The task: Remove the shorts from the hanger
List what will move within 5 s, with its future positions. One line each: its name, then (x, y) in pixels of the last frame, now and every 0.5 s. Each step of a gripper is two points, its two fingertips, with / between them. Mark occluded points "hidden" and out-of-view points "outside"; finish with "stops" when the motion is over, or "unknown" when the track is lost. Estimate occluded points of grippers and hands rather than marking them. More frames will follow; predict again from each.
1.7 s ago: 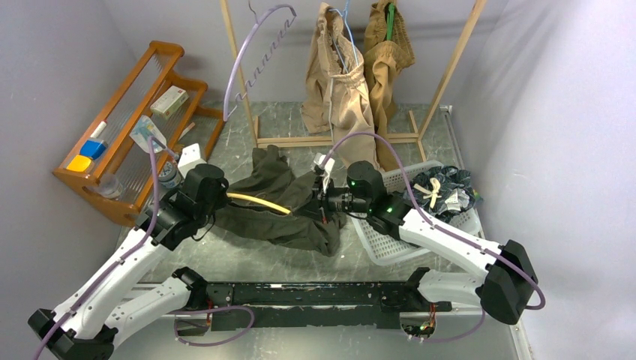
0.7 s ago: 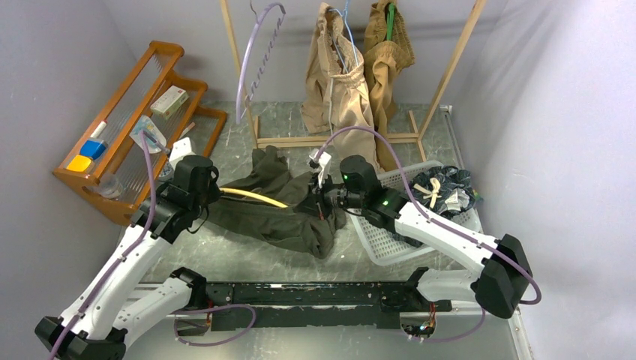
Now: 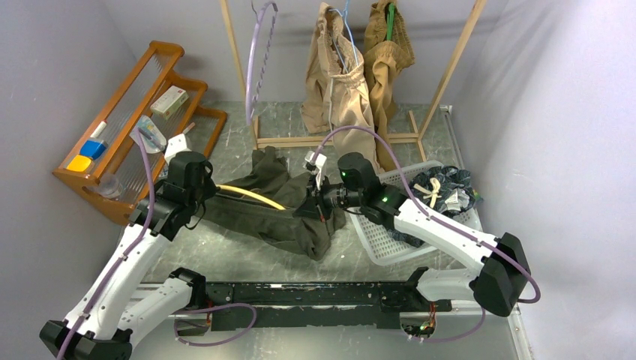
yellow hanger: (245, 200) (239, 187) (233, 175) (231, 171) (237, 183) (247, 194) (256, 201) (256, 201) (256, 202) (271, 193) (294, 176)
robot's left gripper: (206, 179)/(207, 179) (204, 182)/(205, 182) (204, 180)/(205, 180) (190, 168)/(191, 168) (202, 169)/(203, 169) (213, 168)/(213, 168) (227, 172)/(228, 172) (225, 172)/(226, 172) (224, 172)/(227, 172) (215, 167)/(240, 167) (214, 170)/(241, 167)
robot's right gripper: (296, 214)/(296, 214) (291, 223)/(291, 223) (295, 223)/(295, 223) (311, 235)/(311, 235) (302, 220)/(303, 219) (300, 207)/(313, 194) (286, 201)/(298, 187) (285, 215)/(292, 208) (287, 213)/(288, 212) (309, 216)/(311, 215) (326, 198)/(327, 197)

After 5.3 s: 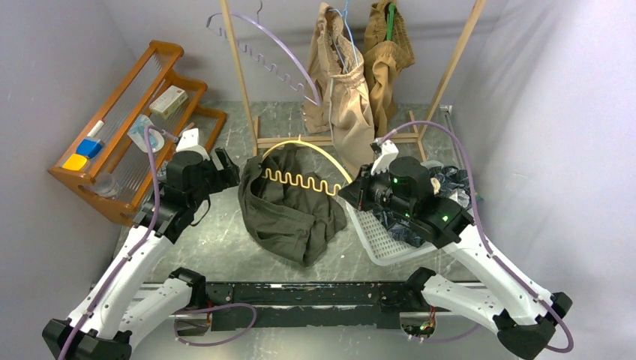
yellow hanger: (305, 167) (314, 162) (331, 159) (328, 148) (326, 123) (321, 96) (314, 67) (310, 61) (307, 54) (303, 52) (301, 55)
robot's right gripper: (341, 190)/(342, 190) (348, 185)/(350, 185) (358, 184)/(360, 184) (353, 175)/(354, 175) (350, 153)/(351, 153) (347, 126)/(349, 126) (338, 106)/(340, 105) (334, 102)/(336, 101) (330, 95)/(332, 94) (323, 94)/(325, 93) (323, 95)/(325, 95)

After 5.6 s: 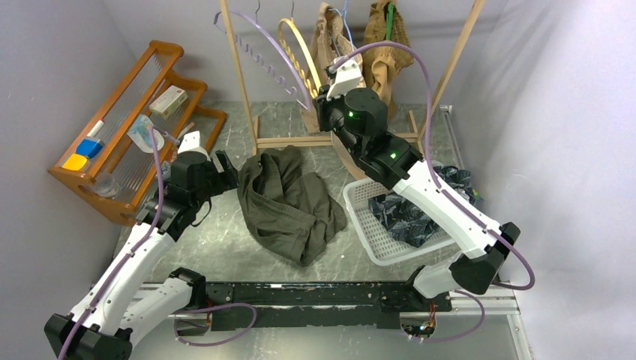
dark olive shorts: (288, 207) (288, 207) (288, 207) (288, 207) (288, 207) (288, 207) (285, 208) (291, 212) (299, 216) (332, 201) (366, 180)
robot's left gripper: (211, 178)/(237, 171) (210, 179)/(237, 172) (211, 181)/(237, 174) (211, 182)/(237, 175) (203, 183)/(229, 173) (190, 186)/(217, 173) stops
robot's right gripper: (315, 99)/(317, 99) (315, 111)/(327, 107) (314, 135)/(334, 127) (310, 179)/(330, 171) (290, 223)/(311, 214) (267, 215)/(286, 200) (271, 222)/(285, 208) (285, 215)/(285, 215) (299, 201)/(300, 200) (344, 181)/(345, 181) (384, 161)/(385, 161)

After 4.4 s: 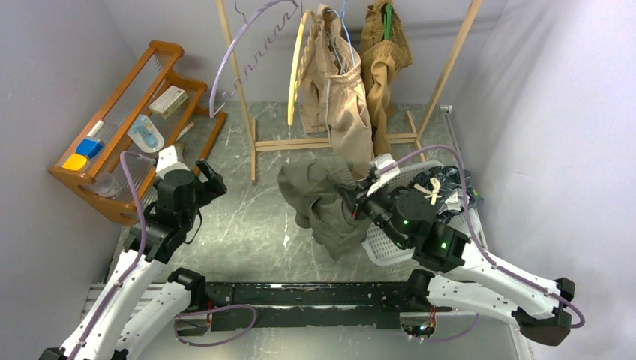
dark olive shorts: (328, 204) (362, 181) (397, 177) (422, 186) (413, 204) (413, 208) stops
robot's right gripper: (338, 183)/(339, 183) (377, 162)/(378, 162) (419, 162)/(420, 162) (437, 168)/(438, 169) (430, 191)/(430, 192) (432, 208)/(433, 208) (428, 177)/(447, 197) (431, 164)/(452, 183) (403, 190)/(421, 204) (388, 153)/(407, 158) (362, 153)/(371, 146)

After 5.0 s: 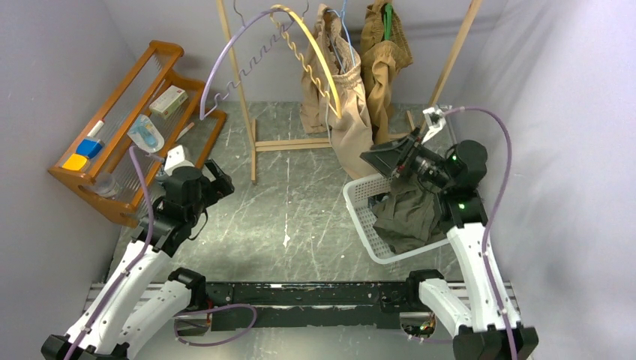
beige shorts: (340, 93) (340, 93) (340, 93) (340, 93) (339, 93) (338, 93) (336, 92) (335, 91) (335, 95) (334, 104) (331, 131)
light blue wire hanger: (342, 42) (342, 42) (342, 42) (341, 42) (339, 41) (338, 41) (335, 41) (333, 39) (336, 46) (339, 60) (339, 100)
robot's left gripper: (202, 190)/(229, 177) (213, 205)/(237, 188) (207, 180)/(236, 173) (195, 182)/(224, 174) (187, 187)/(217, 177) (186, 188)/(215, 178) (187, 189)/(217, 179) stops
robot's right gripper: (362, 153)/(370, 146) (344, 148)/(357, 144) (368, 129)/(385, 126) (358, 112)/(373, 109) (346, 98)/(358, 95) (341, 89)/(353, 87) (334, 87)/(342, 84) (342, 86)/(342, 86) (347, 77)/(347, 77) (348, 100)/(348, 100) (350, 150)/(350, 150)

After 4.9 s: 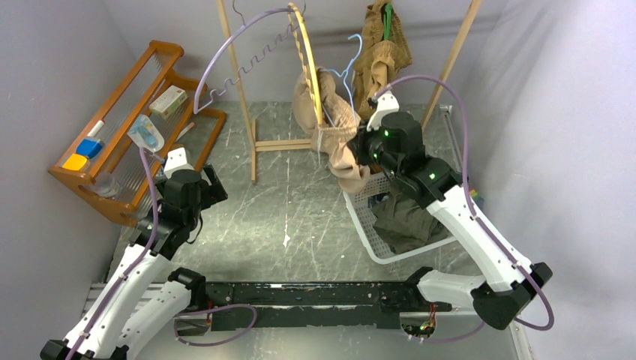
beige shorts: (332, 127) (322, 159) (312, 174) (292, 190) (285, 197) (278, 202) stops
light blue wire hanger: (340, 92) (328, 158) (309, 181) (269, 209) (254, 218) (248, 227) (245, 221) stops
robot's left gripper: (189, 193)/(219, 183) (189, 193)/(220, 183) (192, 189)/(221, 179) (232, 185)/(254, 184) (234, 190)/(250, 190) (237, 187)/(251, 187) (240, 193)/(248, 193) (239, 194)/(240, 194) stops
robot's right gripper: (350, 143)/(350, 143) (346, 199)/(346, 199) (336, 223)/(336, 223) (305, 250)/(305, 250) (294, 248)/(294, 248) (287, 249)/(287, 249) (286, 245)/(286, 245) (284, 245)/(289, 236) (281, 224)/(294, 211) (281, 224)/(287, 217) (279, 224)/(284, 219)

